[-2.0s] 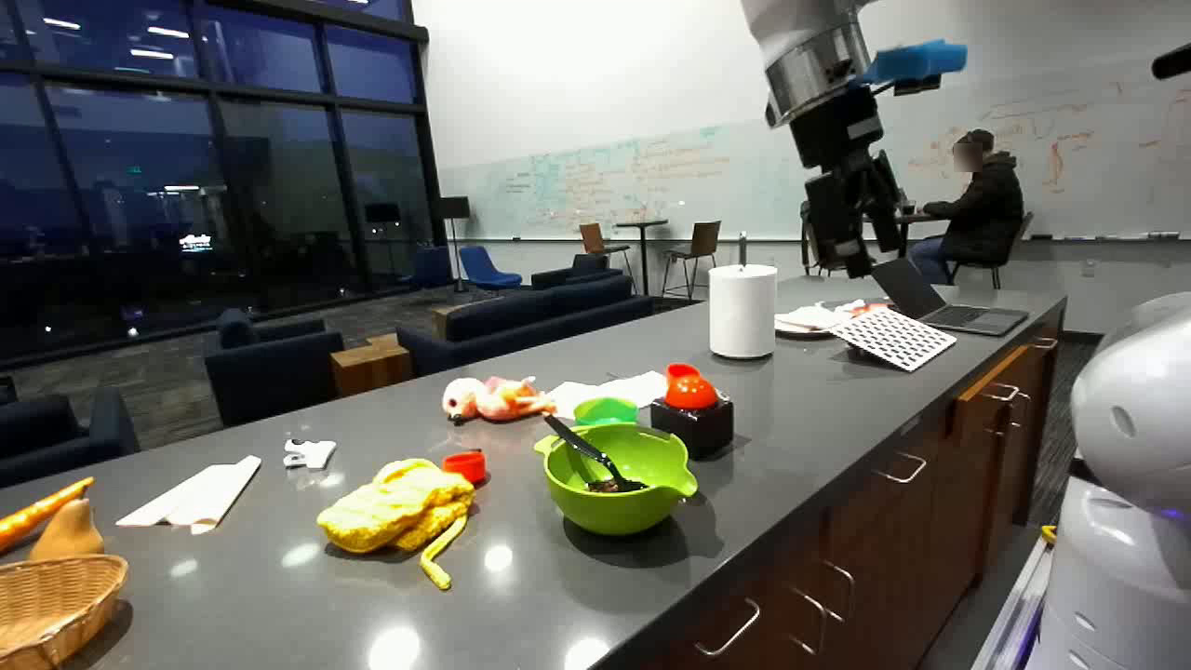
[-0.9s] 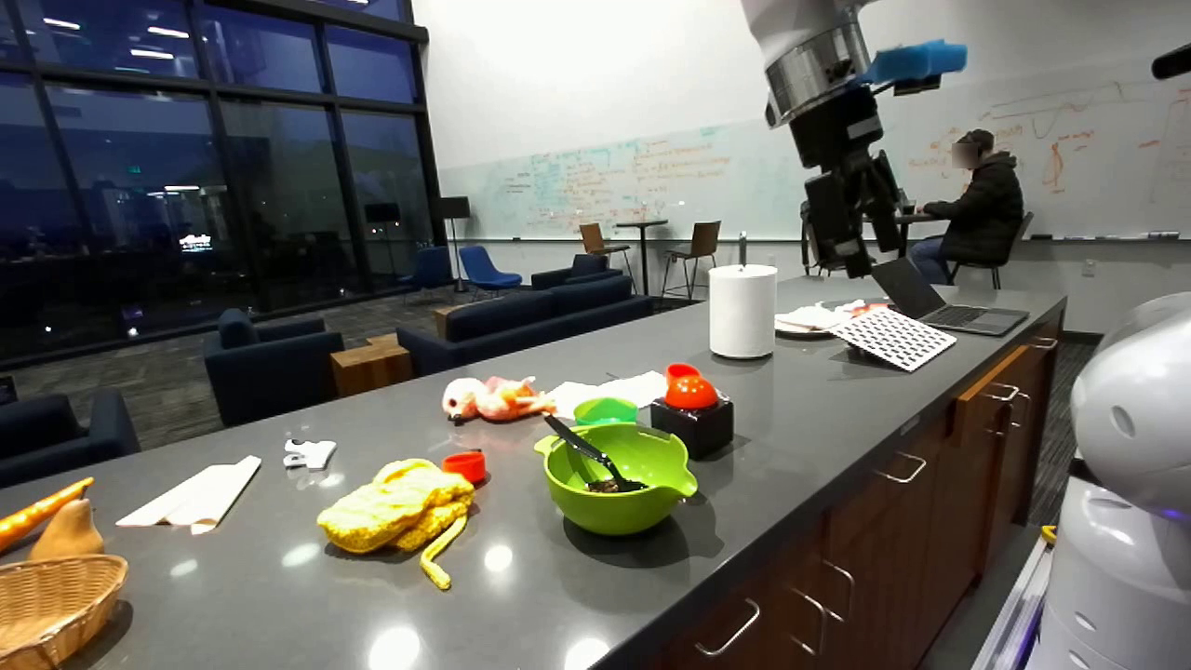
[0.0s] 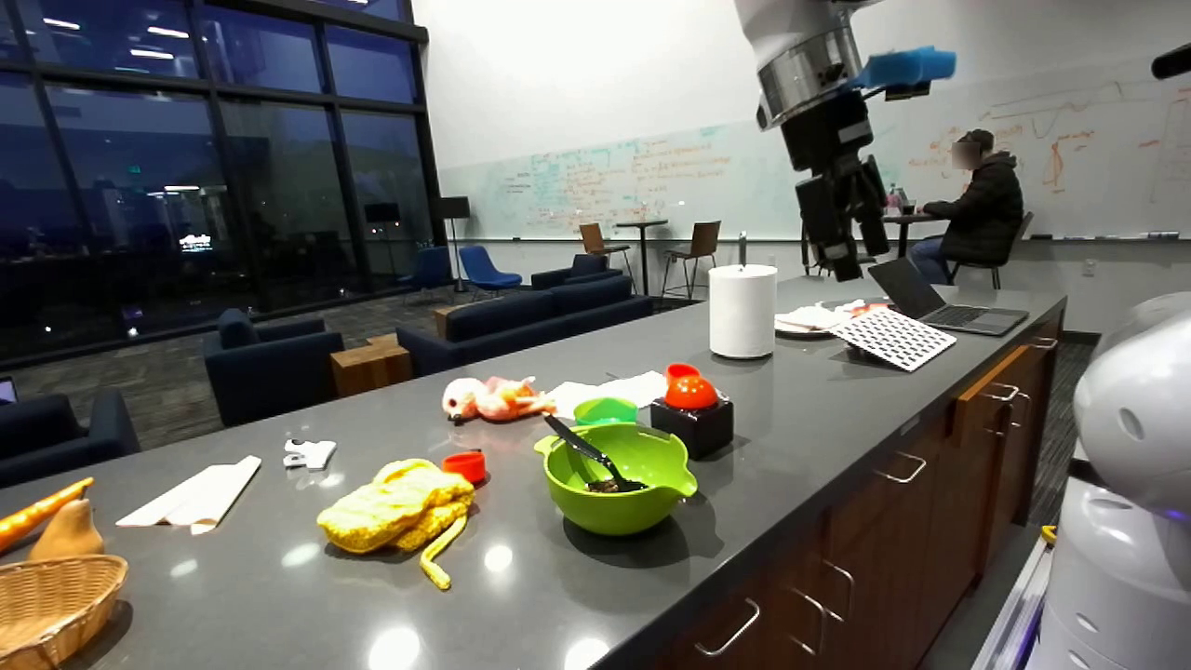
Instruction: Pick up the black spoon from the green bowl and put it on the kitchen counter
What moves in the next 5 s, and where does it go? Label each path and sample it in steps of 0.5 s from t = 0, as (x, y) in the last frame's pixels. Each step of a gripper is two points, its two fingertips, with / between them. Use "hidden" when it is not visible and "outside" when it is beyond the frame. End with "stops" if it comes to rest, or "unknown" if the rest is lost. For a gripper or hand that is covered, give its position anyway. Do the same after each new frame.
gripper: (874, 257)/(847, 280) (778, 284)/(757, 298) (726, 340)/(700, 337) (724, 354)/(697, 353) (709, 355)/(679, 356) (648, 376)/(603, 383) (631, 401)/(582, 408) (629, 444)/(578, 454) (611, 456)/(559, 463) (592, 447)/(541, 453) (626, 443)/(580, 456)

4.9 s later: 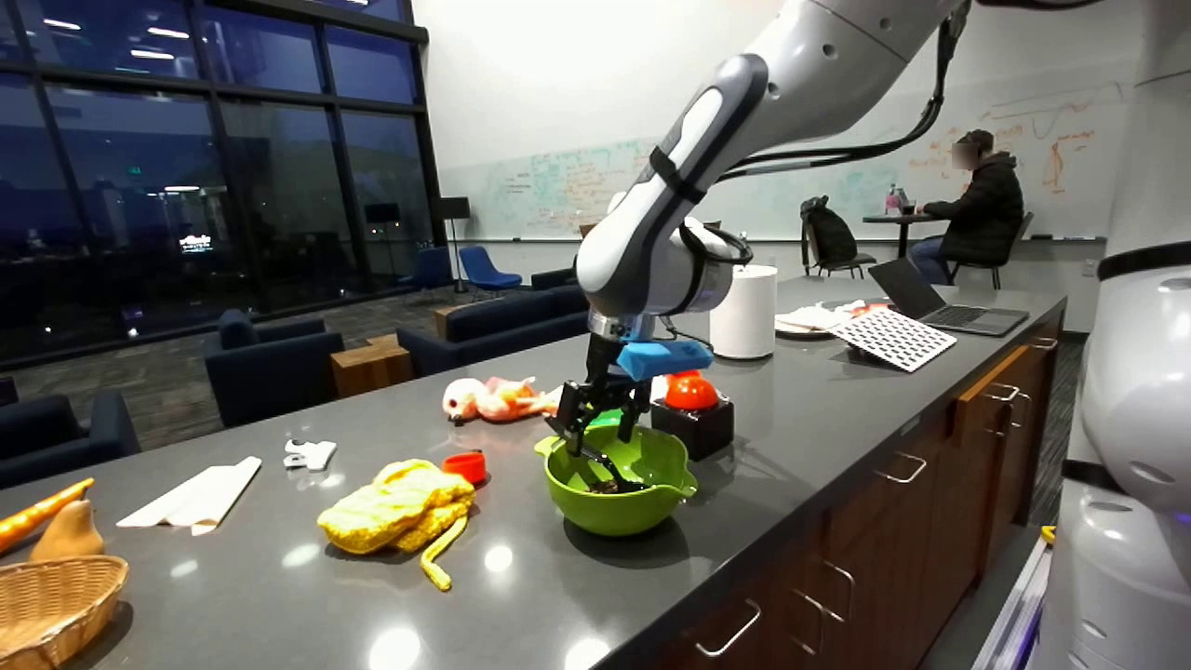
gripper: (620, 441)/(574, 454) (632, 452)/(585, 463) (635, 470)/(589, 477) (625, 486)/(607, 489) (616, 478)/(609, 479) (615, 449)/(607, 450) (635, 422)/(627, 423) (664, 415)/(657, 415) (660, 413)/(634, 409) (640, 414)/(587, 407) (627, 442)/(572, 437)

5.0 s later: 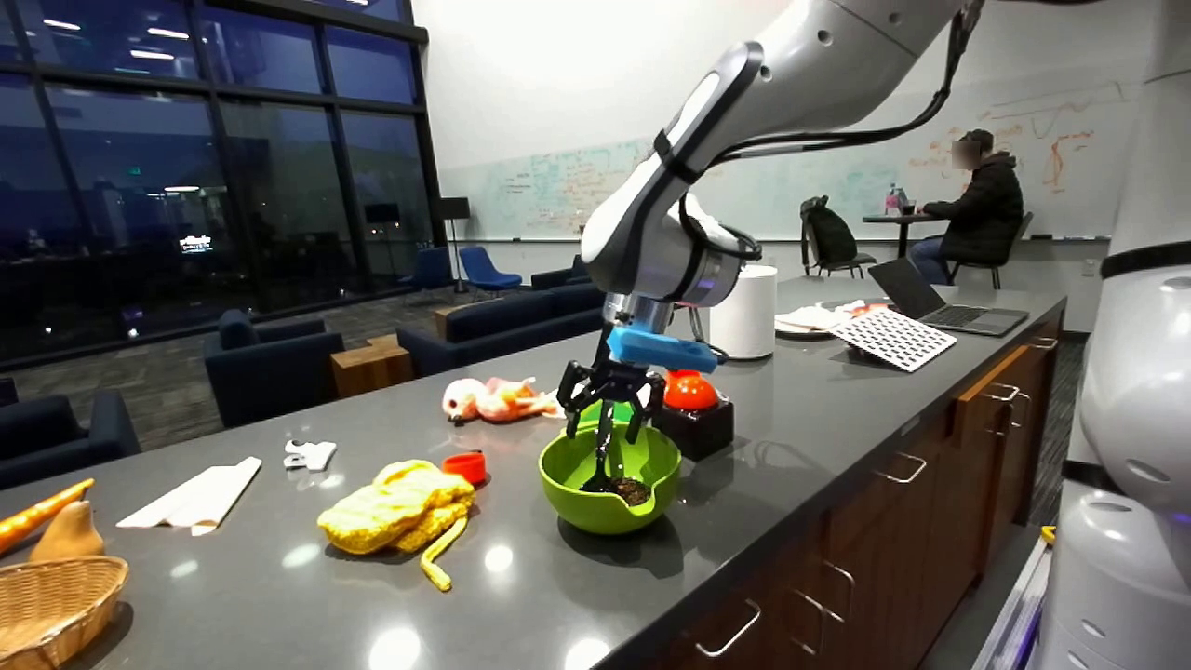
black spoon: (603, 445) (602, 451) (601, 457) (602, 460) (601, 457) (594, 440) (601, 410) (628, 395) (658, 400) (678, 429) (698, 456)
gripper: (627, 442)/(572, 437) (616, 454)/(562, 451) (607, 465)/(567, 463) (588, 466)/(580, 465) (583, 461)/(581, 461) (573, 441)/(572, 441) (577, 409)/(575, 408) (594, 397)/(592, 397) (628, 404)/(627, 403) (645, 426)/(644, 426) (662, 460)/(661, 460)

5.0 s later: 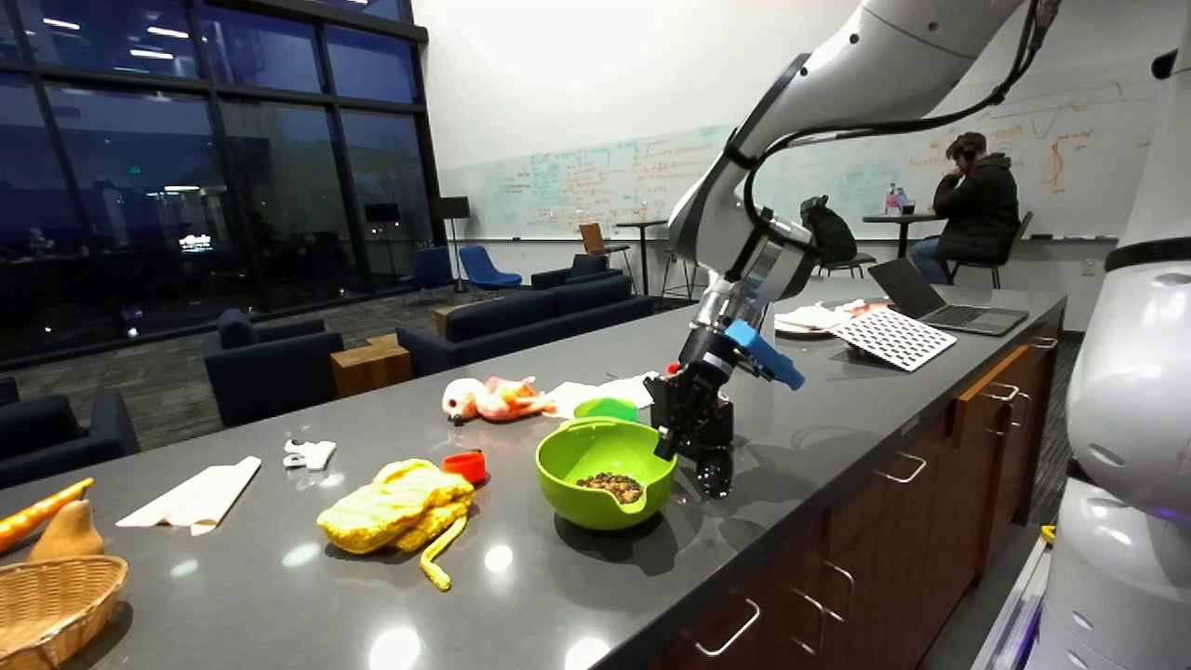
black spoon: (698, 456) (703, 459) (692, 450) (693, 404) (700, 400) (714, 426) (719, 445) (715, 467) (707, 483) (696, 492) (686, 500)
gripper: (662, 460)/(661, 460) (667, 468)/(666, 467) (656, 457)/(655, 456) (655, 404)/(654, 403) (664, 403)/(662, 402) (680, 432)/(678, 431) (685, 452)/(683, 451) (685, 461)/(683, 460) (693, 466)/(676, 457) (707, 464)/(669, 445) (710, 452)/(670, 437)

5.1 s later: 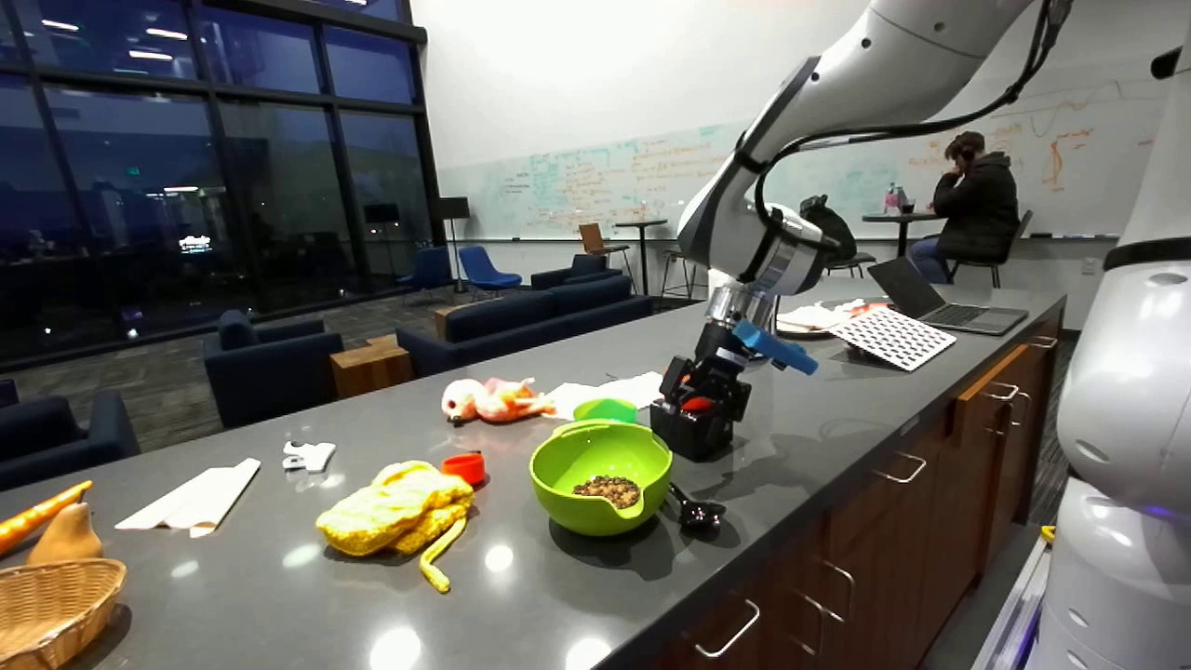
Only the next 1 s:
gripper: (709, 445)/(667, 433) (693, 402)/(644, 406) (694, 376)/(640, 397)

